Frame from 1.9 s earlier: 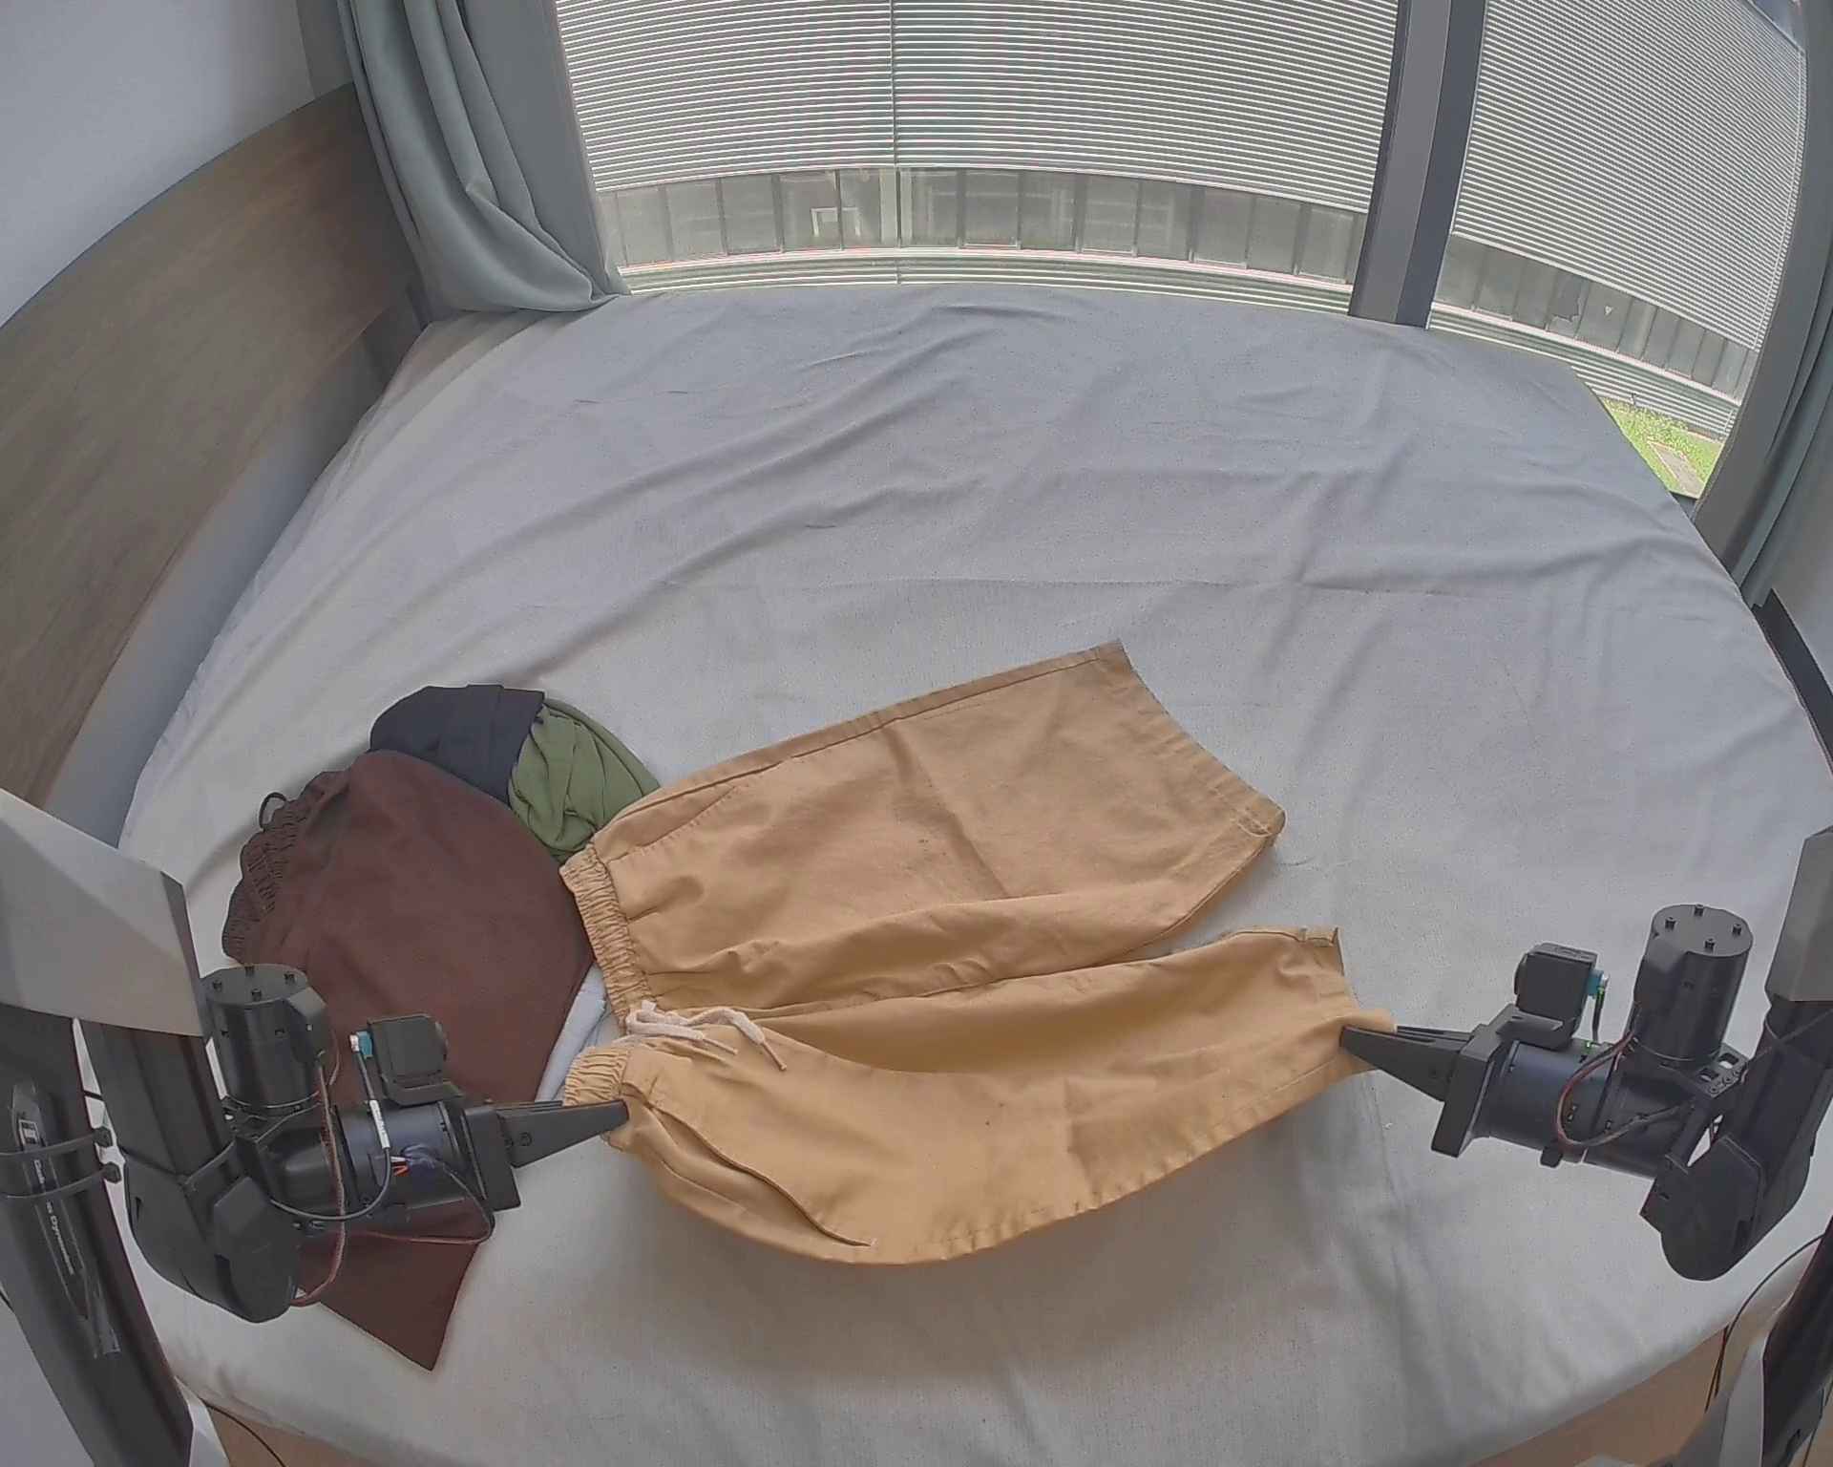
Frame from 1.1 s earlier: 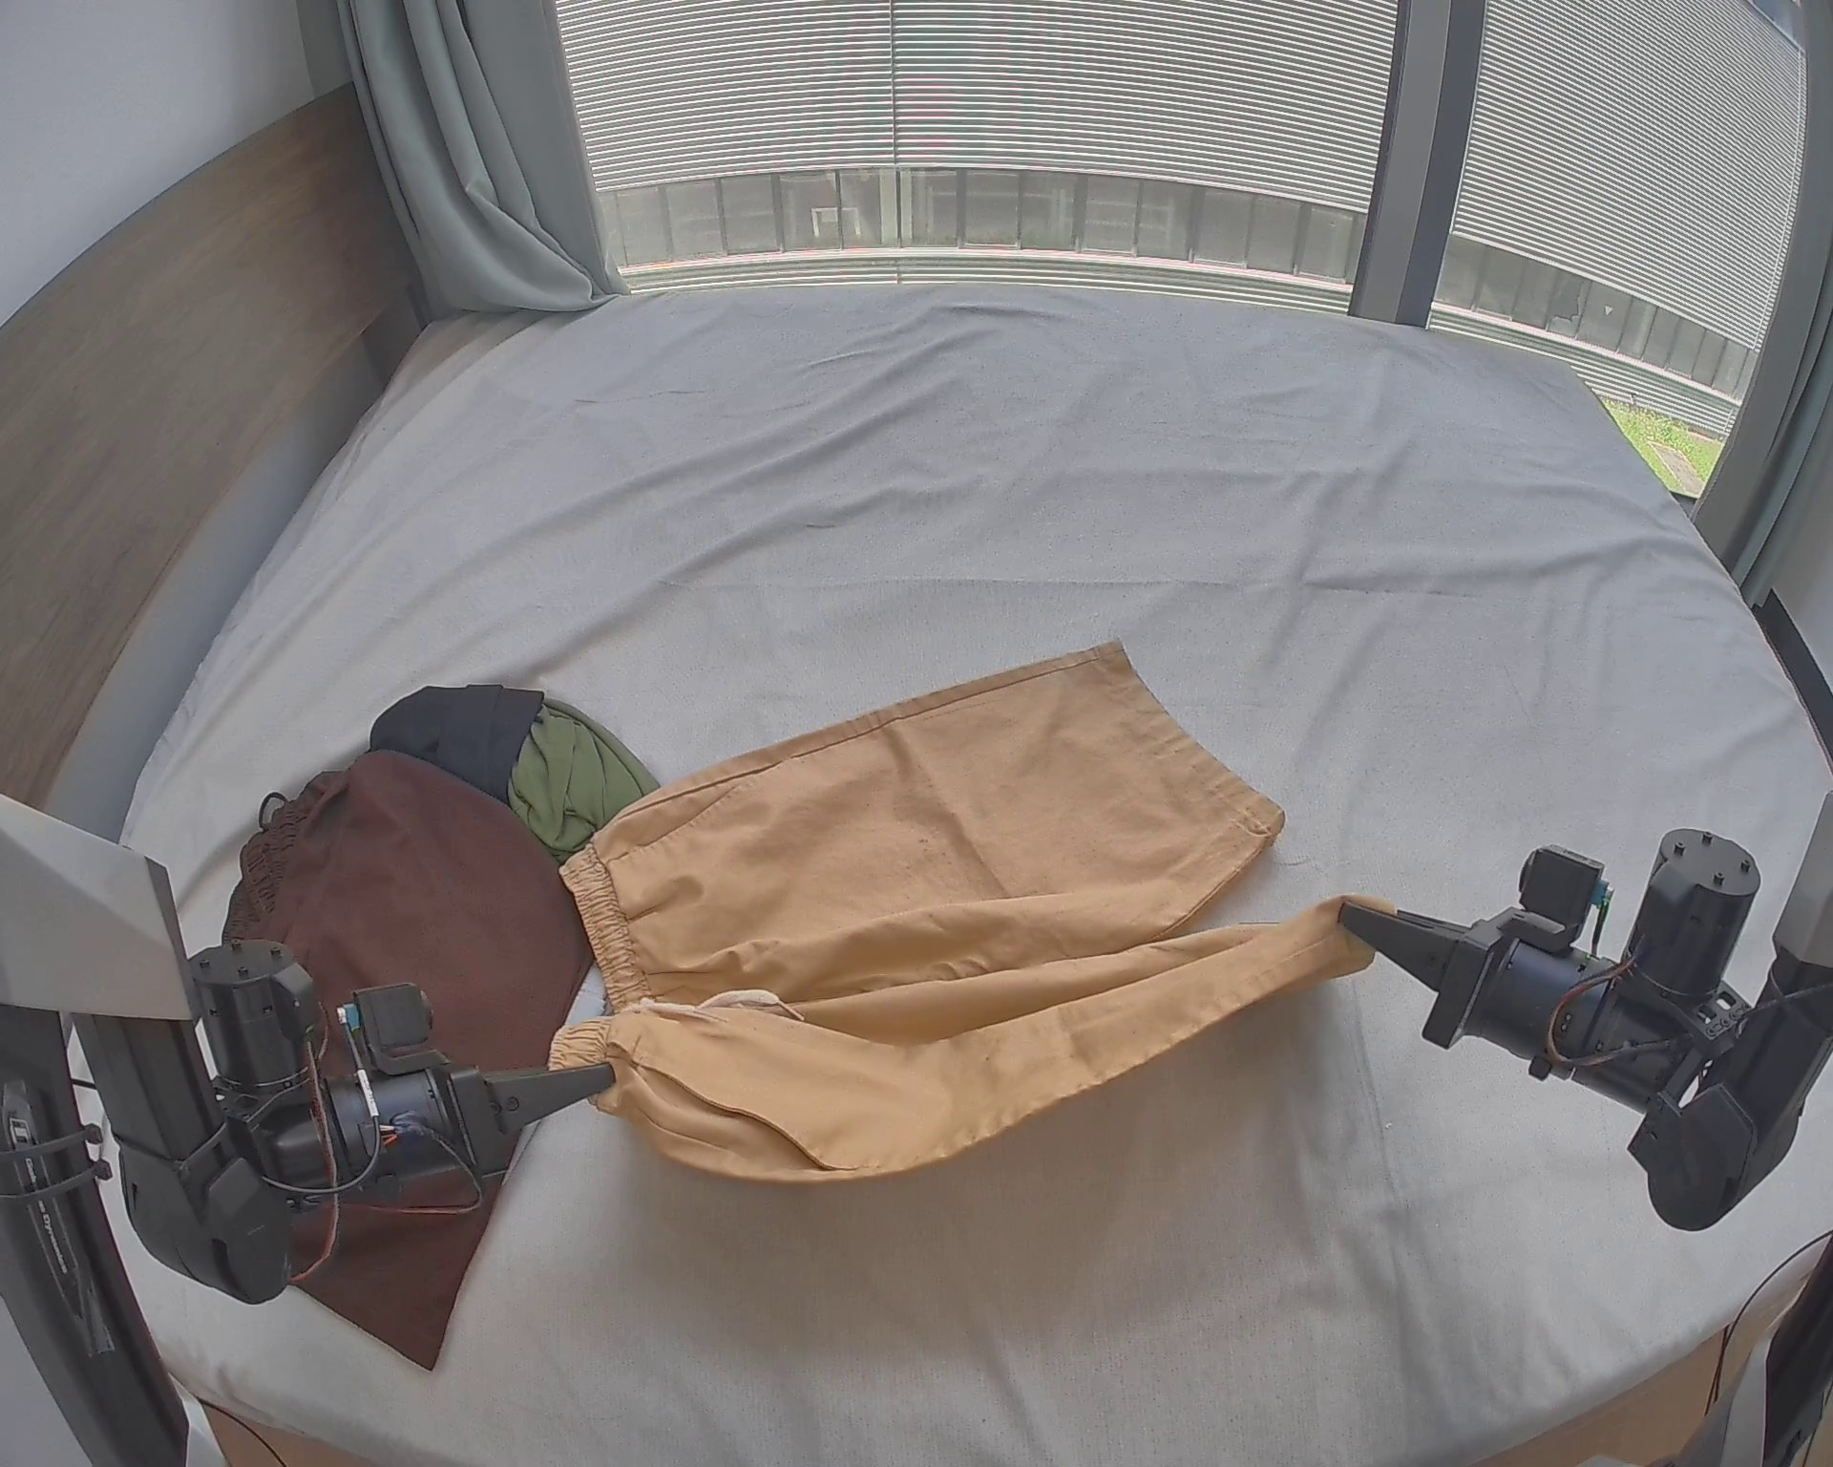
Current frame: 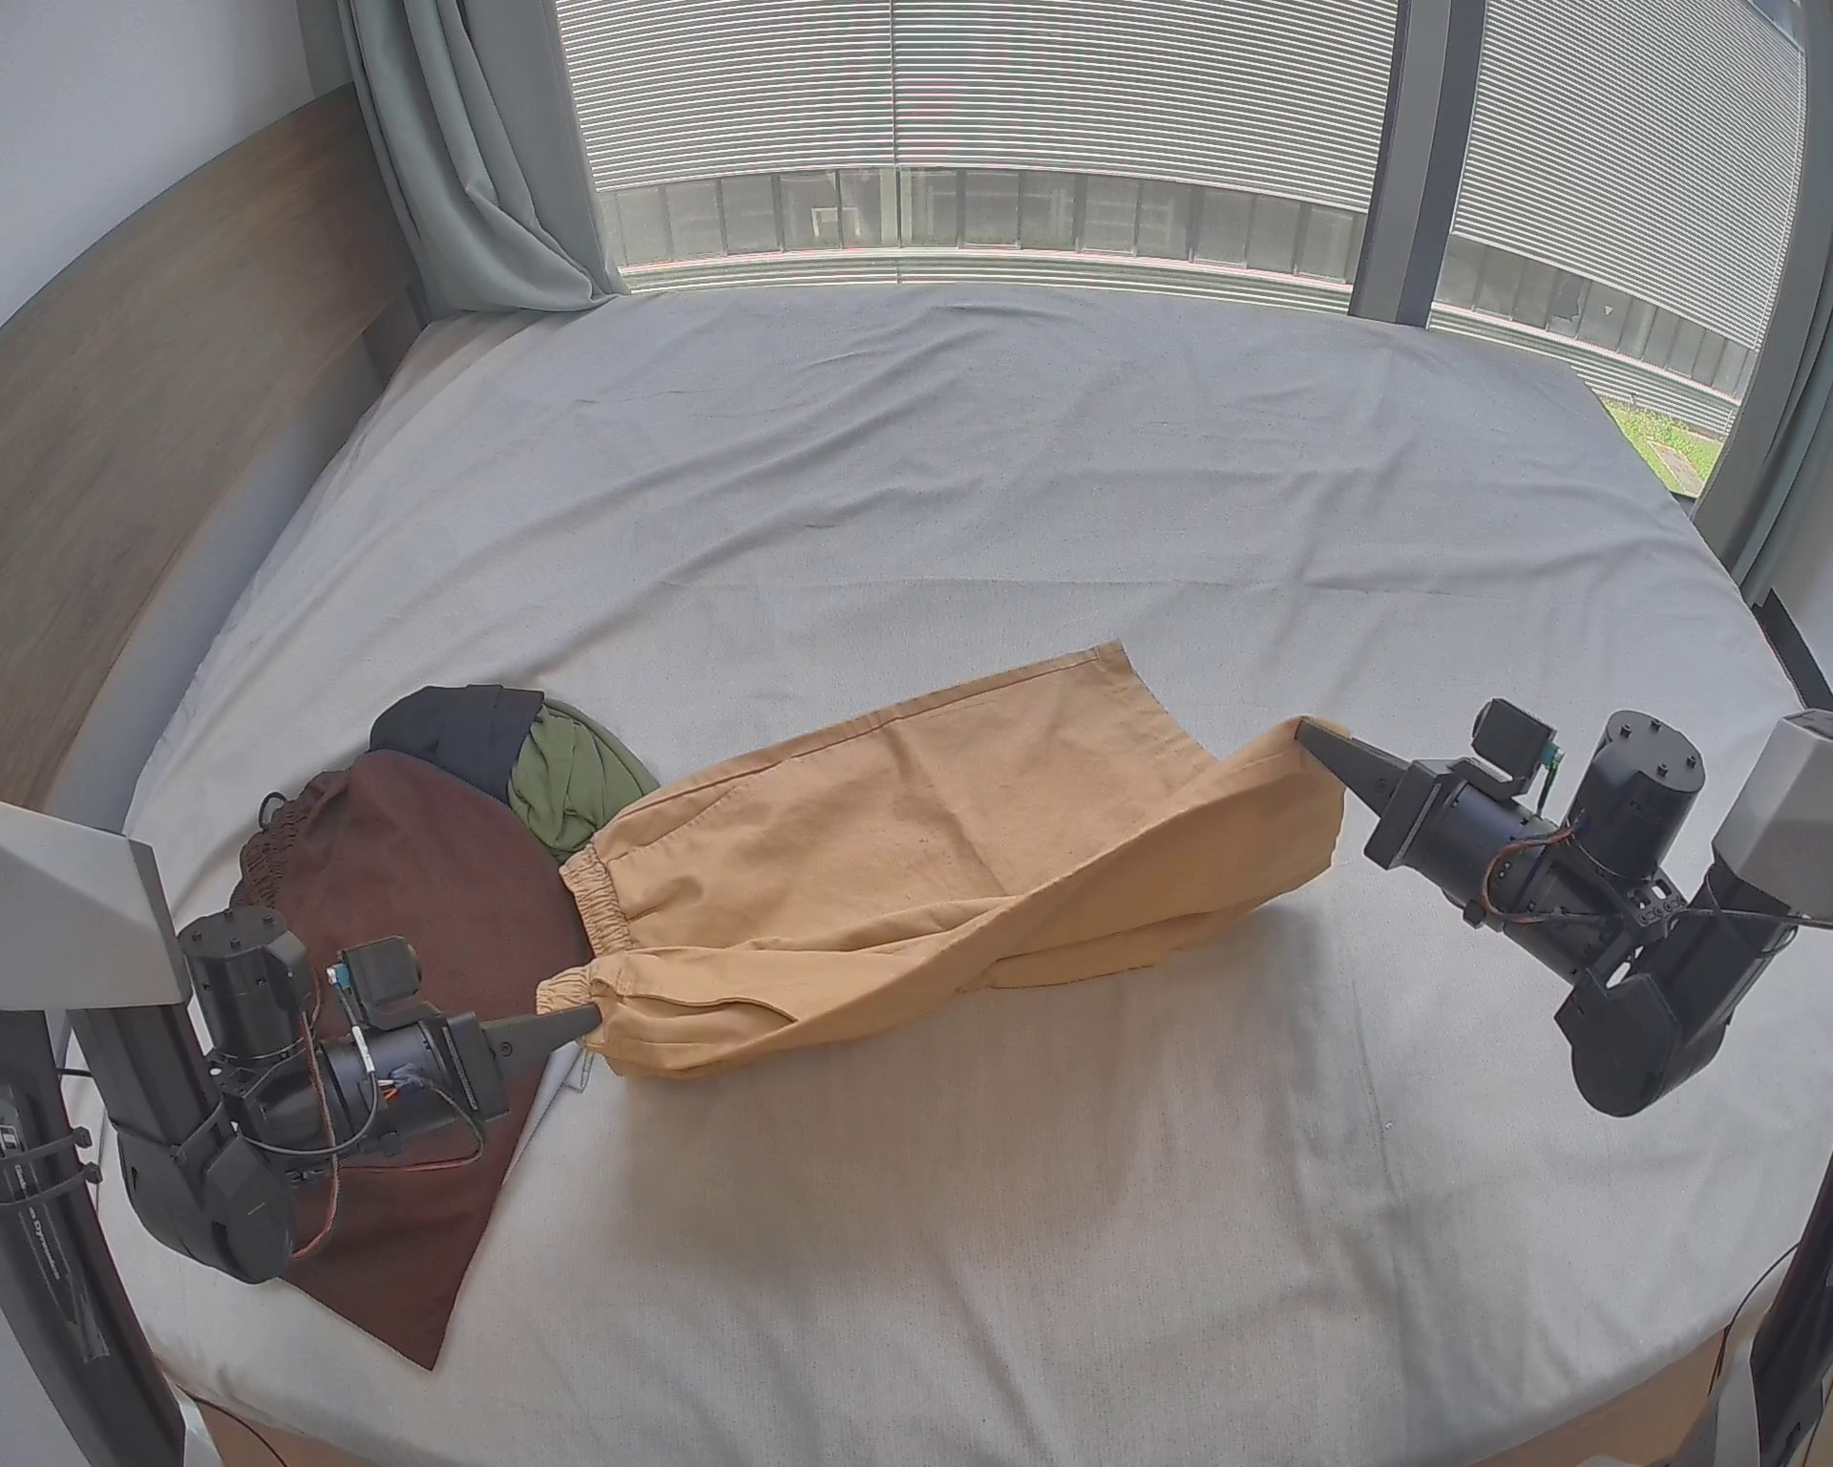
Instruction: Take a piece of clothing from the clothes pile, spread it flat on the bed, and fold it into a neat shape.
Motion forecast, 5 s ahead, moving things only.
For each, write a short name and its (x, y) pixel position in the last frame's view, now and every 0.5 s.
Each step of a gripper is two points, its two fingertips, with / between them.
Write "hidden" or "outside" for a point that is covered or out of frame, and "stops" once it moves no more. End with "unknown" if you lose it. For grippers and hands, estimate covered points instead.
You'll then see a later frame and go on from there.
robot's left gripper: (588, 1017)/(593, 1017) (580, 977)/(585, 976) (567, 916)/(571, 913) (574, 900)/(579, 896) (583, 901)/(588, 898) (590, 895)/(595, 891) (565, 889)/(603, 862) (547, 882)/(612, 834) (540, 856)/(603, 805) (532, 832)/(594, 779) (557, 829)/(630, 789)
robot's right gripper: (1304, 725)/(1308, 725) (1272, 674)/(1276, 675) (1246, 614)/(1250, 615) (1220, 604)/(1224, 604) (1196, 601)/(1200, 602) (1183, 613)/(1186, 614) (1164, 625)/(1189, 630) (1122, 671)/(1195, 683) (1124, 733)/(1199, 744) (1161, 760)/(1226, 784) (1176, 778)/(1237, 801)

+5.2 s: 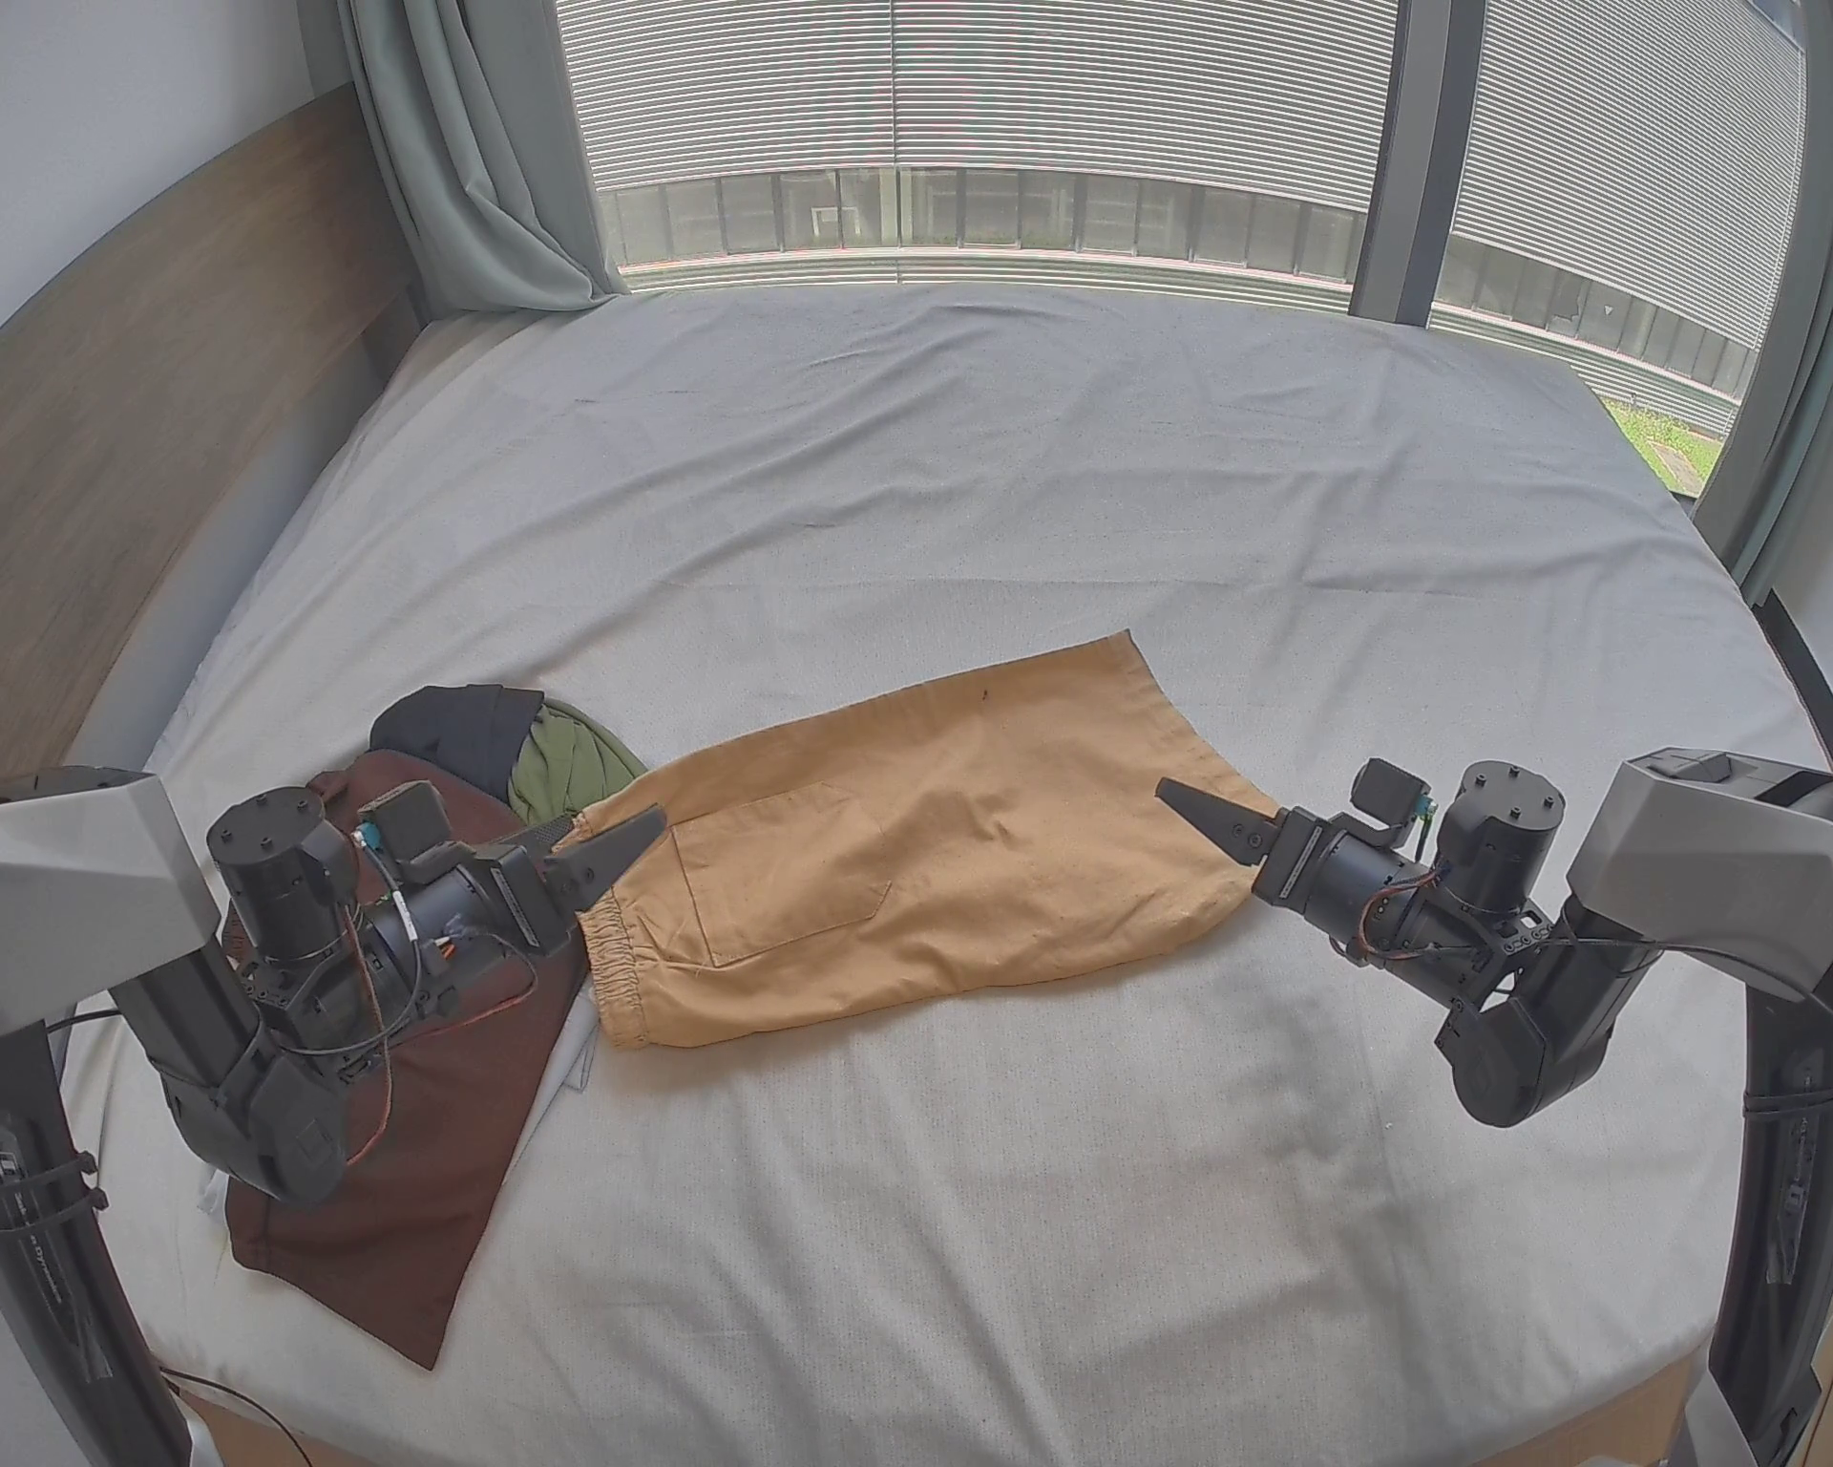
robot's left gripper: (571, 825)/(660, 821) (562, 855)/(664, 904) (565, 869)/(666, 917) (564, 874)/(665, 921) (564, 874)/(665, 920) (564, 875)/(665, 921) (564, 874)/(665, 920) (568, 877)/(669, 922) (572, 885)/(671, 923) (570, 883)/(664, 922) (557, 867)/(651, 904)
robot's right gripper: (1165, 781)/(1228, 804) (1152, 789)/(1216, 810) (1140, 817)/(1207, 841) (1127, 869)/(1196, 892) (1117, 913)/(1187, 935) (1102, 921)/(1174, 944) (1052, 896)/(1122, 918) (1039, 898)/(1105, 925) (1037, 900)/(1104, 926) (1069, 915)/(1074, 917) (1076, 941)/(1080, 942)

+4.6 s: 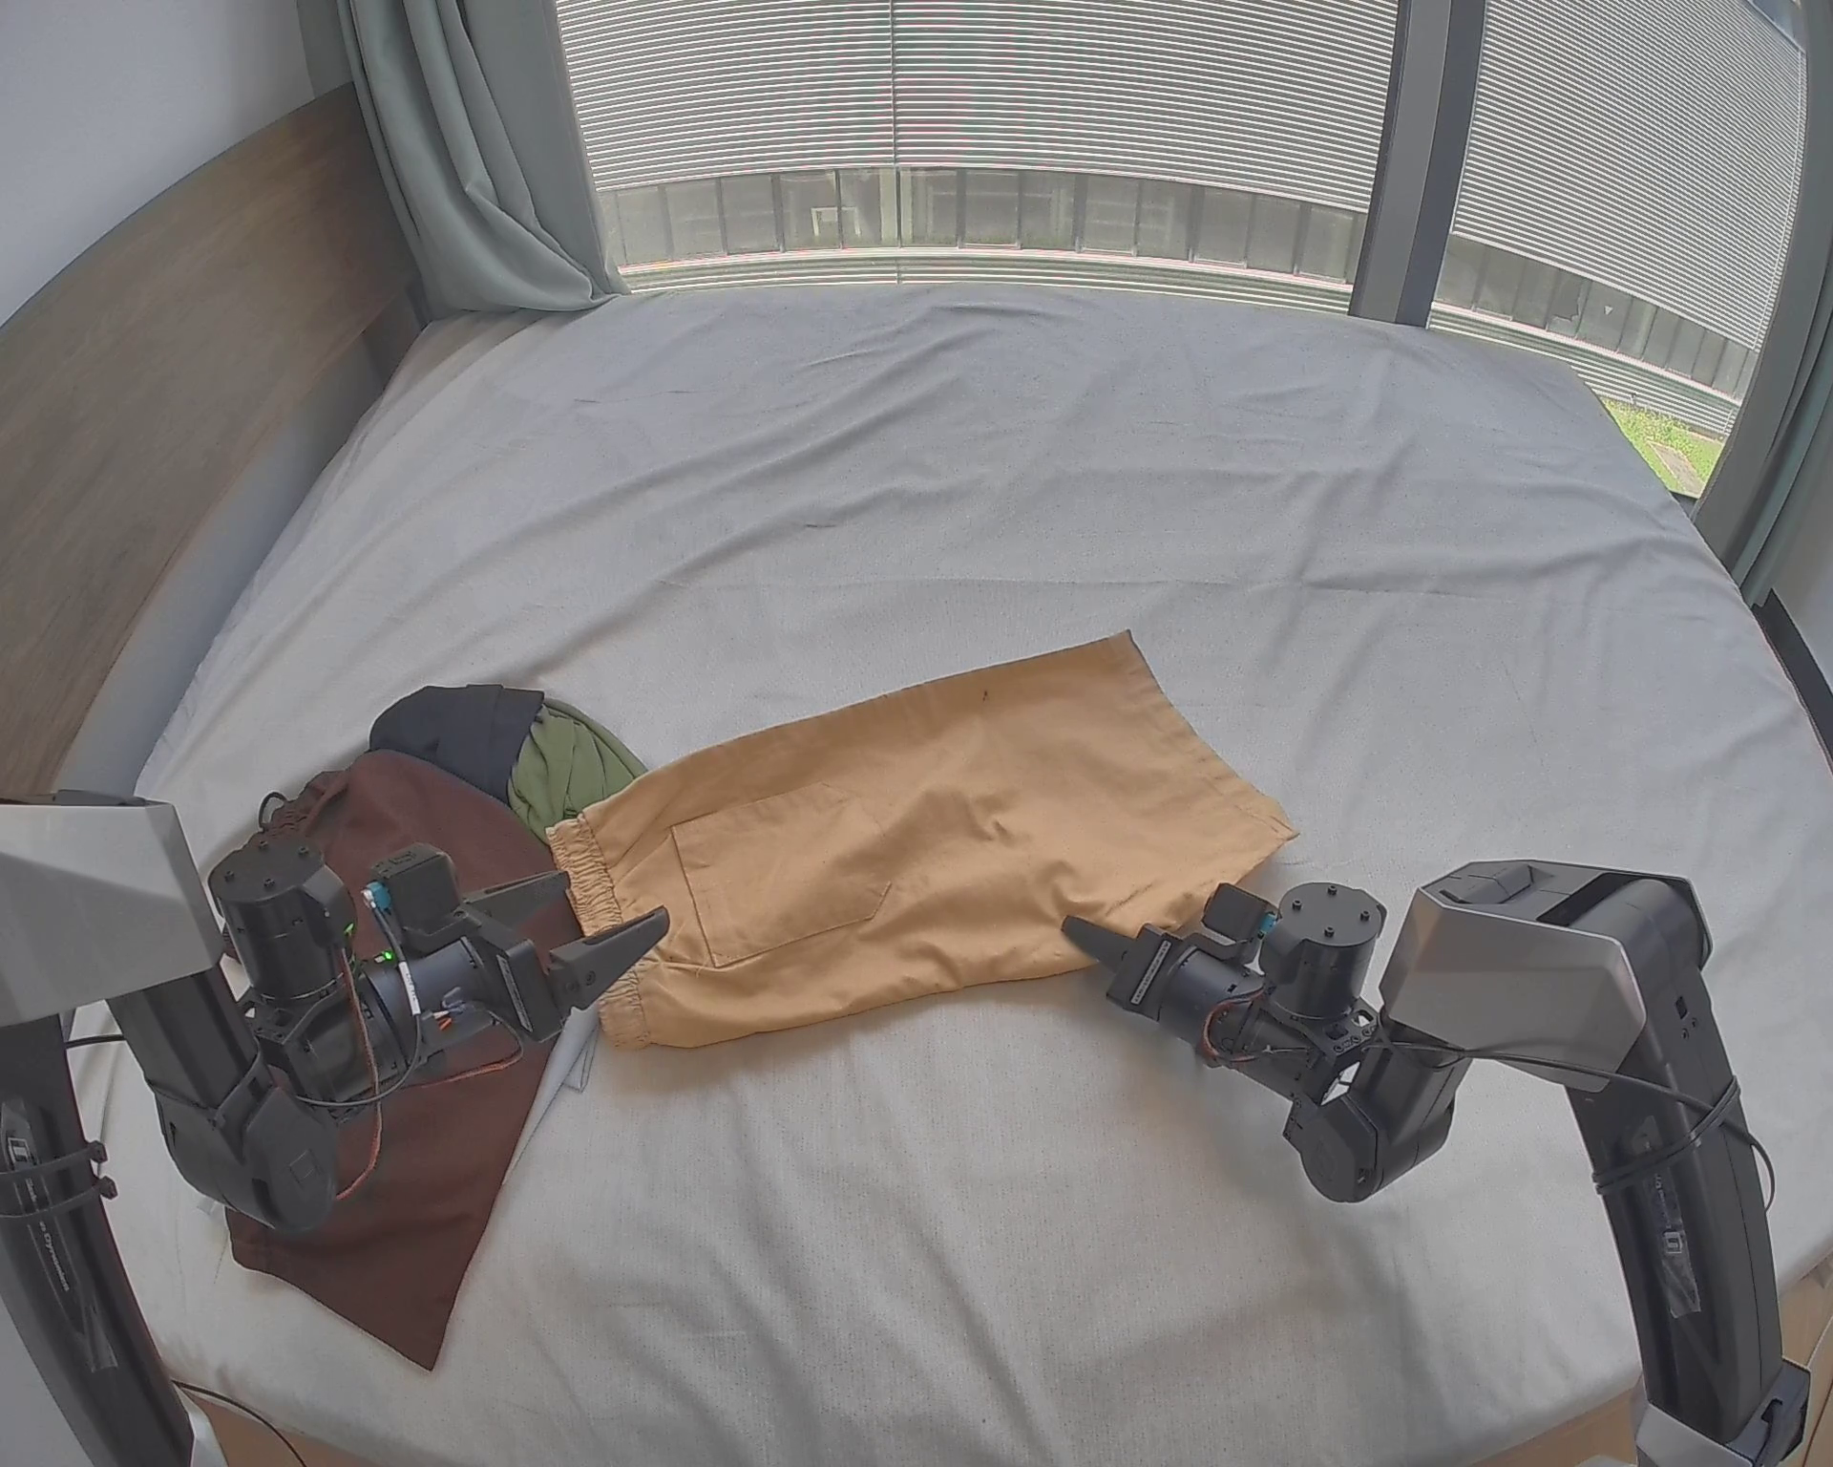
tan shorts: (928, 845) (945, 875) (962, 904) (980, 934) (996, 965) (1011, 994) (1019, 1007) stops
robot's left gripper: (568, 882)/(662, 920) (554, 865)/(648, 901) (556, 858)/(649, 893) (566, 844)/(658, 876) (586, 856)/(674, 896) (599, 872)/(688, 915) (608, 880)/(690, 956) (613, 888)/(692, 954) (612, 882)/(692, 948) (612, 881)/(692, 949) (618, 894)/(697, 962)
robot's right gripper: (1070, 917)/(1074, 919) (1077, 947)/(1082, 948) (1096, 986)/(1100, 987) (1128, 1045)/(1133, 1045) (1151, 1086)/(1156, 1086) (1171, 1138)/(1177, 1137) (1173, 1144)/(1179, 1144) (1137, 1177)/(1230, 1161) (1143, 1214)/(1235, 1181) (1146, 1155)/(1235, 1122) (1144, 1112)/(1233, 1083)

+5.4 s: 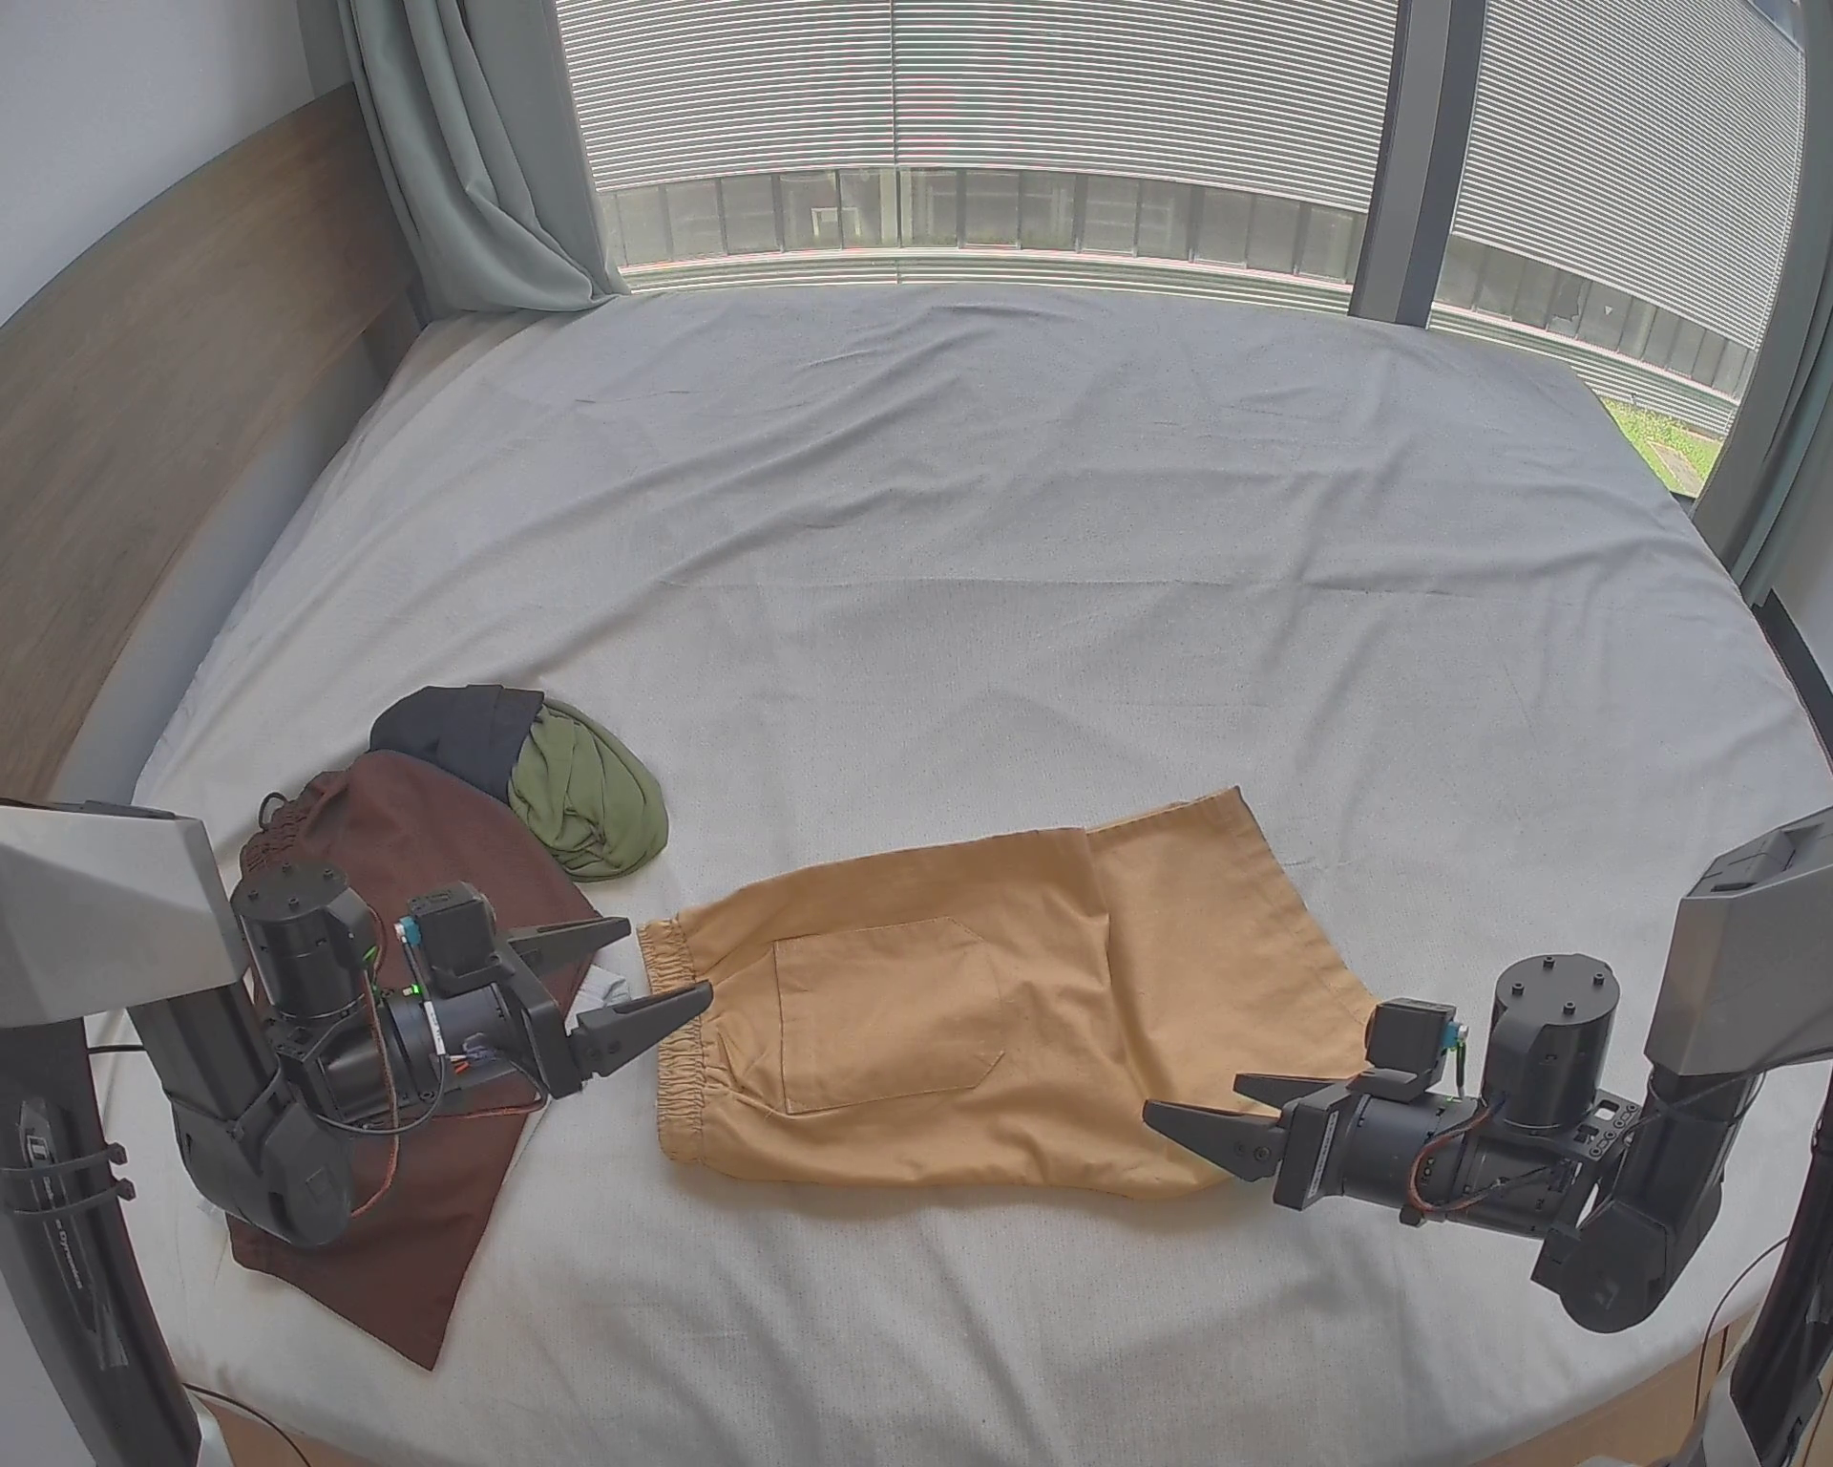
tan shorts: (1020, 1009) (1020, 1009) (1020, 1009) (1020, 1009) (1020, 1009) (1020, 1009) (1020, 1009) (1015, 1005) (1008, 1000) (989, 998) (967, 996)
robot's left gripper: (629, 930)/(707, 994) (646, 988)/(719, 1027) (657, 1037)/(729, 1069) (665, 1055)/(739, 1080) (690, 1064)/(759, 1046) (707, 1045)/(776, 1011) (713, 1050)/(782, 1018) (739, 1035)/(748, 1031) (729, 1005)/(738, 1001) (714, 1000)/(722, 995) (676, 987)/(683, 982)

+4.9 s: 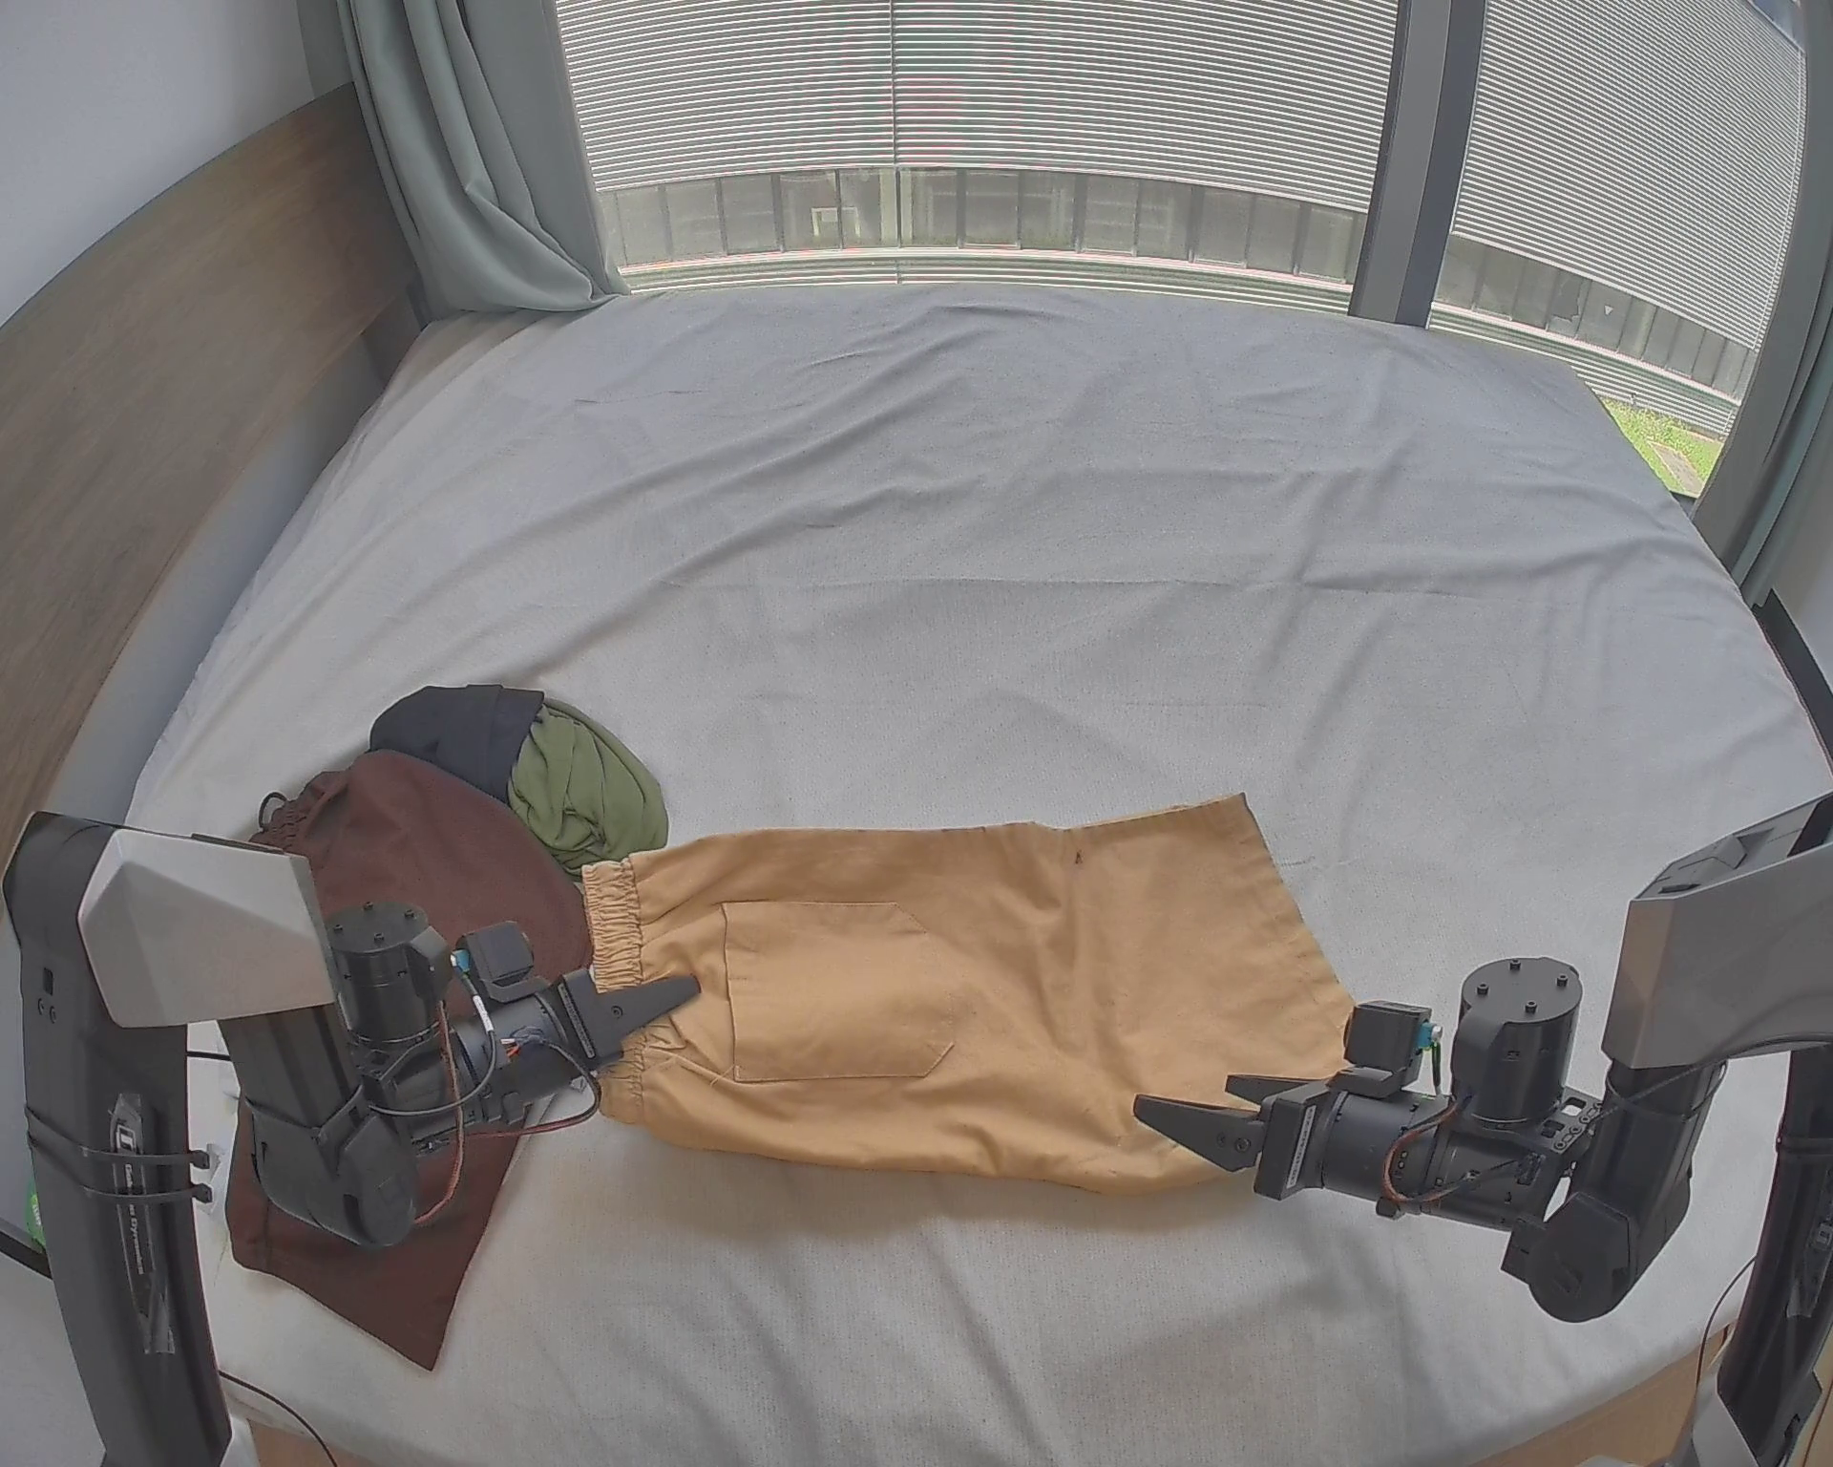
tan shorts: (974, 997) (943, 992) (914, 994) (887, 996) (877, 997) (896, 997) (918, 993) (931, 989) (941, 988) (954, 986) (968, 983)
robot's left gripper: (686, 991)/(693, 986) (639, 966)/(646, 961) (606, 965)/(612, 960) (571, 959)/(575, 954) (568, 950)/(573, 944) (609, 928)/(615, 923) (682, 912)/(688, 907) (724, 915)/(731, 910) (740, 910)/(747, 905) (773, 904)/(780, 900) (814, 898)/(823, 893)
robot's right gripper: (1140, 1098)/(1229, 1077) (1140, 1097)/(1230, 1076) (1140, 1098)/(1229, 1076) (1140, 1098)/(1230, 1076) (1134, 1102)/(1224, 1079) (1132, 1102)/(1222, 1078) (1132, 1097)/(1222, 1074) (1133, 1090)/(1223, 1066) (1133, 1085)/(1223, 1061) (1131, 1078)/(1221, 1054) (1133, 1061)/(1222, 1038)

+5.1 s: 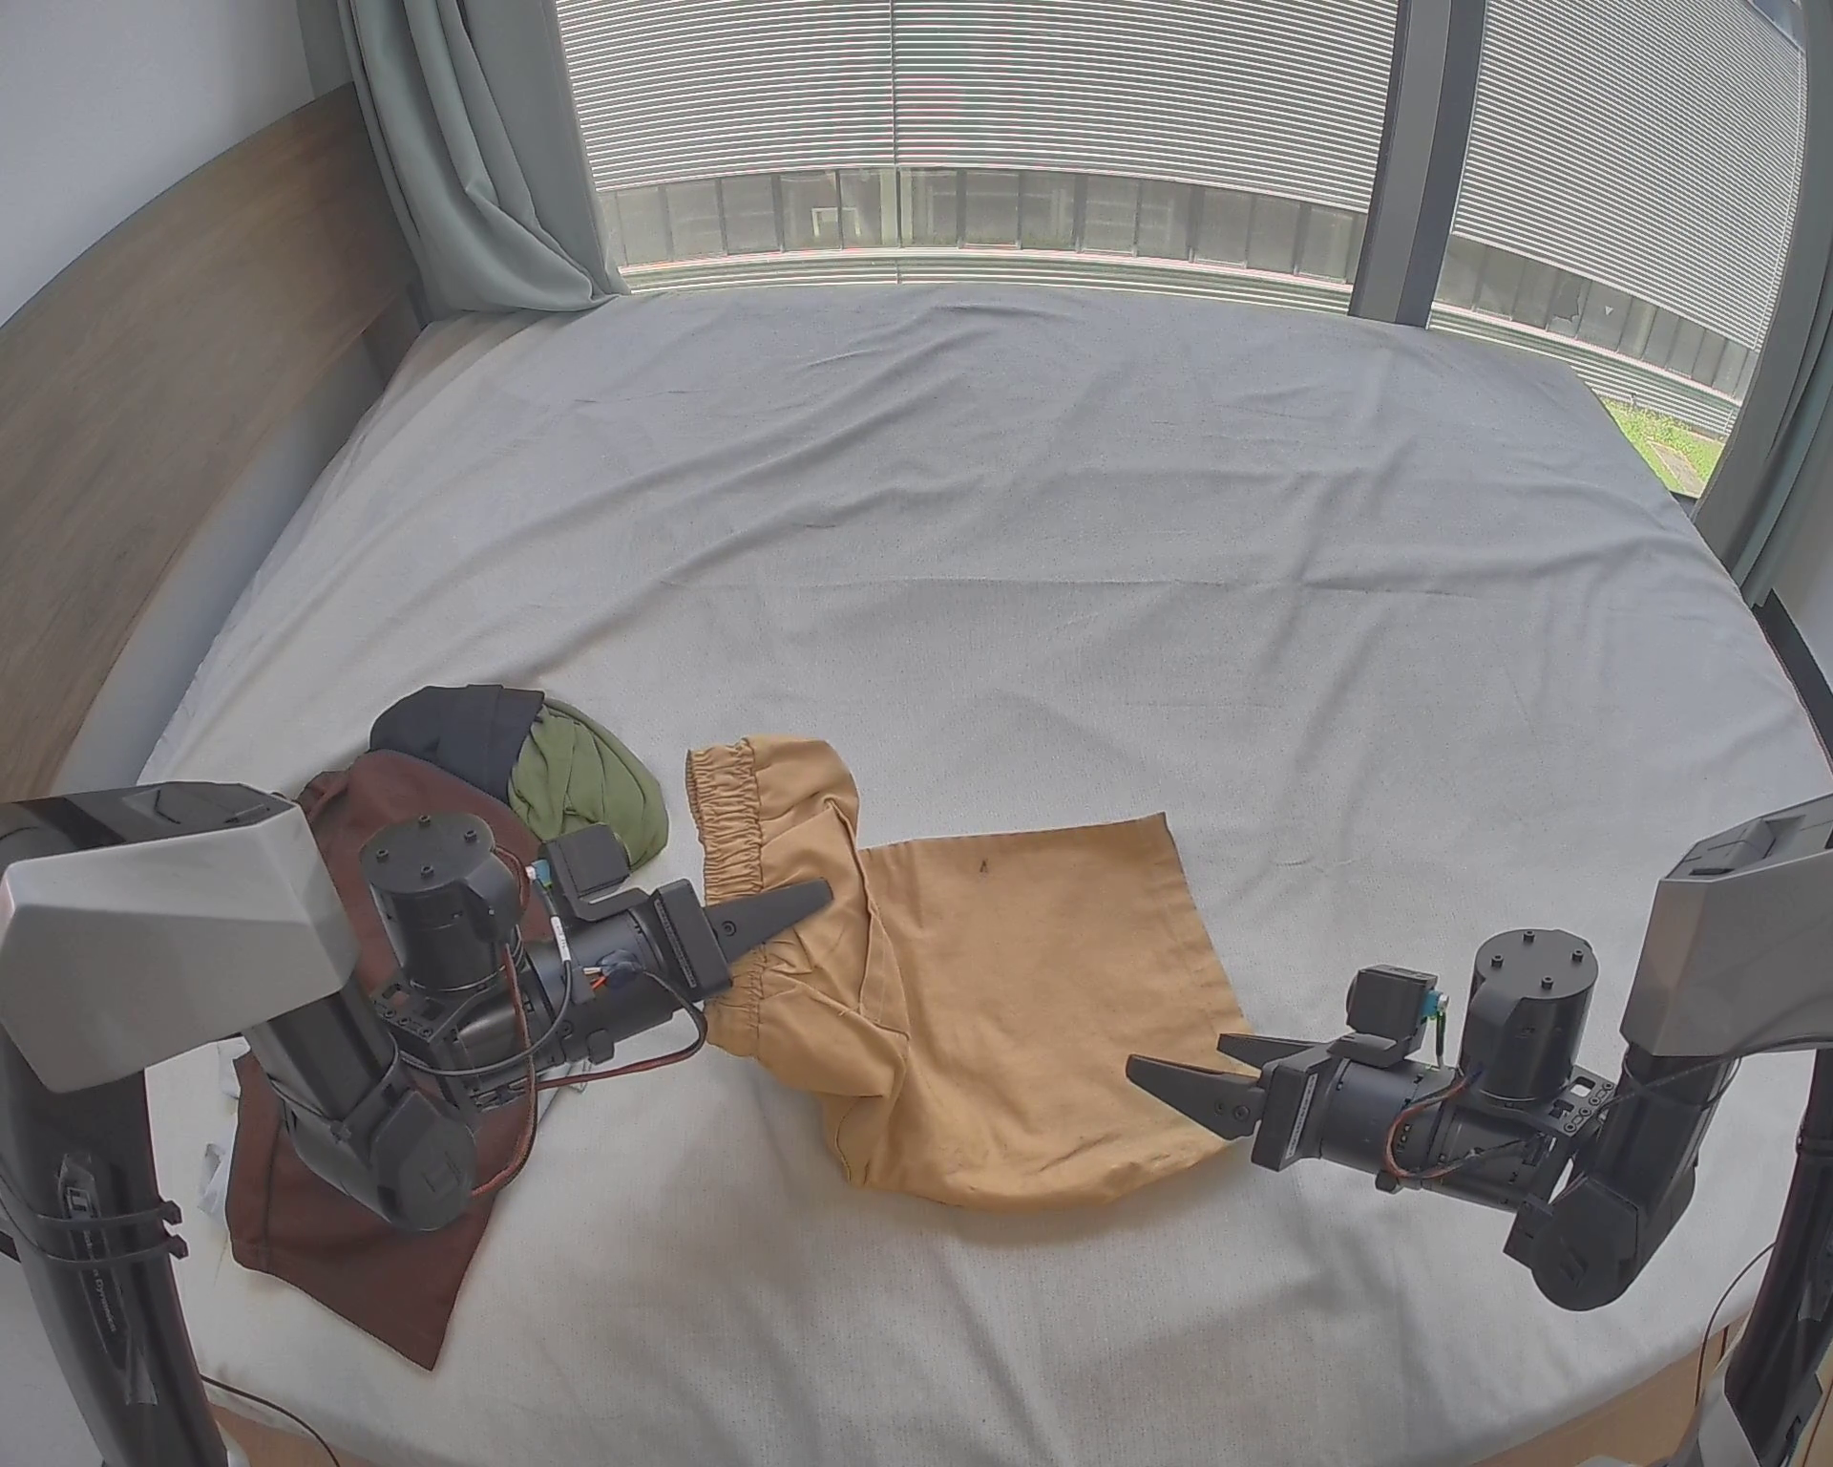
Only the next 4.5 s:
tan shorts: (971, 983) (987, 983) (1009, 987) (1035, 993) (1055, 1002) (1057, 1012) (1064, 1015) stops
robot's left gripper: (818, 899)/(827, 895) (847, 893)/(855, 888) (898, 899)/(906, 893) (978, 908)/(985, 902) (1056, 945)/(1066, 939) (1076, 968)/(1085, 963) (1049, 975)/(1117, 939) (993, 949)/(1066, 907) (892, 864)/(971, 829) (780, 801)/(860, 769)
robot's right gripper: (1133, 1058)/(1222, 1036) (1136, 1041)/(1225, 1020) (1144, 1019)/(1232, 1001) (1167, 955)/(1252, 945) (1190, 907)/(1274, 903) (1191, 901)/(1274, 897) (1191, 902)/(1274, 899) (1182, 920)/(1265, 916) (1138, 1030)/(1226, 1014) (1124, 1130)/(1215, 1111)

